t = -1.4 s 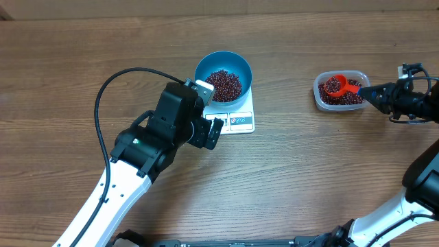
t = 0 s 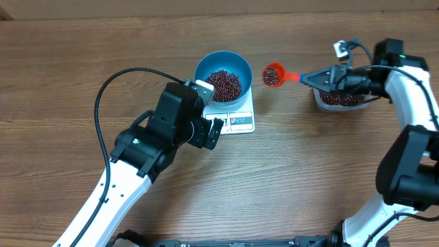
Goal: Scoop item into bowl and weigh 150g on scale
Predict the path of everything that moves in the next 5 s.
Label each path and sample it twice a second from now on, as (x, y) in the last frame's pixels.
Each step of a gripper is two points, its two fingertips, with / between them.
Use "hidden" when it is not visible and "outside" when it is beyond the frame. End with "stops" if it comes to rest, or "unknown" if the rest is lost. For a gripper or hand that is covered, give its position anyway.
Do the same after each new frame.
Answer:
orange measuring scoop: (279, 75) (259, 74) (240, 73) (230, 72) (232, 71) hidden hidden hidden hidden (349, 82) hidden
robot's right gripper: (301, 80)/(301, 80) (274, 73)/(274, 73) (259, 72)/(259, 72) (251, 75)/(251, 75) (253, 74)/(253, 74) (256, 70)/(256, 70) (273, 51)/(273, 51) (331, 67)/(331, 67) (360, 76)/(360, 76) (354, 94)/(354, 94) (351, 100)/(351, 100)

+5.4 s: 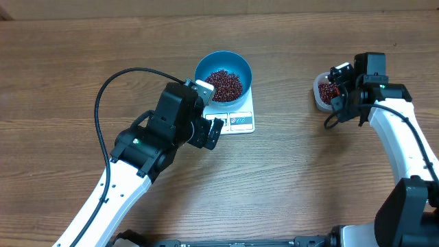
orange measuring scoop: (339, 92) (331, 93) (331, 95) (331, 95) (337, 94) (340, 91) (339, 88) (330, 81) (307, 69) (283, 62) (259, 61)
robot's right gripper: (343, 105)/(343, 105) (328, 104)/(328, 104) (331, 101)/(331, 101) (336, 102)/(336, 102) (348, 103)/(348, 103) (357, 100)/(357, 100) (357, 97)/(357, 97) (356, 93)/(356, 93) (342, 86)/(342, 86) (298, 68)/(298, 68) (272, 68)/(272, 68)

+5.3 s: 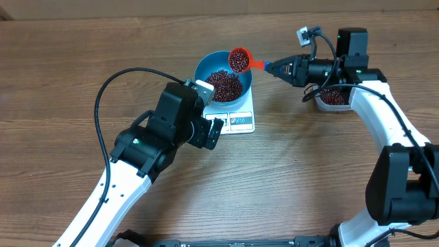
orange measuring scoop: (245, 61) (237, 64) (236, 64) (237, 64) (236, 64) (236, 63) (236, 63) (237, 61) (237, 57) (275, 36) hidden
robot's right gripper: (268, 68)/(268, 68) (259, 71)/(259, 71) (258, 71)/(258, 71) (258, 71)/(258, 71) (258, 71)/(258, 71) (258, 71)/(258, 71) (259, 70)/(259, 70) (259, 69)/(259, 69) (259, 67)/(259, 67) (285, 49)/(285, 49) (349, 73)/(349, 73)

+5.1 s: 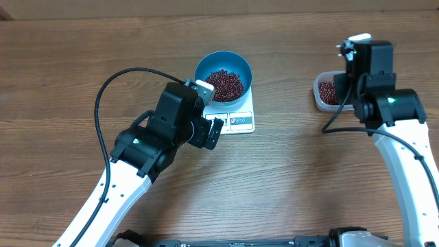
orange measuring scoop: hidden hidden hidden (327, 91) (329, 91) (342, 89) (340, 84) (331, 78) (315, 71) (276, 60) (251, 55)
robot's right gripper: (356, 77)/(356, 77) (354, 88)/(354, 88) (342, 96)/(342, 96) (330, 95)/(330, 95) (334, 93)/(334, 93) (353, 93)/(353, 93) (353, 89)/(353, 89) (348, 85)/(348, 85) (334, 78)/(334, 78) (293, 68)/(293, 68) (271, 64)/(271, 64)

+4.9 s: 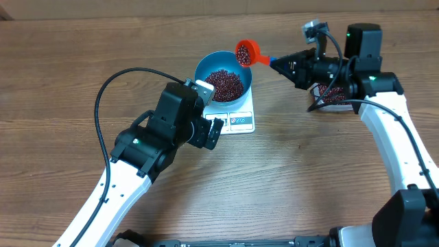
robot's right gripper: (273, 64)/(273, 64) (265, 65)/(265, 65) stops

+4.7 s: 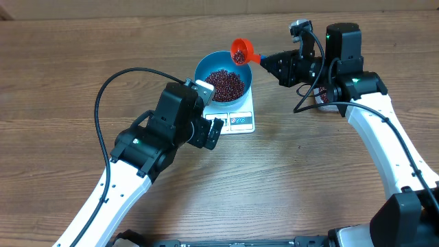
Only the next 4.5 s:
orange measuring scoop: (246, 54) (246, 54) (251, 49) (293, 55) (335, 61) (361, 71) (356, 77) (354, 78) (340, 88) (341, 96)
robot's right gripper: (264, 62)/(264, 62) (264, 62)/(264, 62) (274, 57)/(274, 57) (336, 59)/(336, 59) (368, 68)/(368, 68) (374, 82)/(374, 82) (359, 86)/(359, 86) (354, 86)/(354, 86) (344, 89)/(344, 90) (334, 91)/(352, 101)

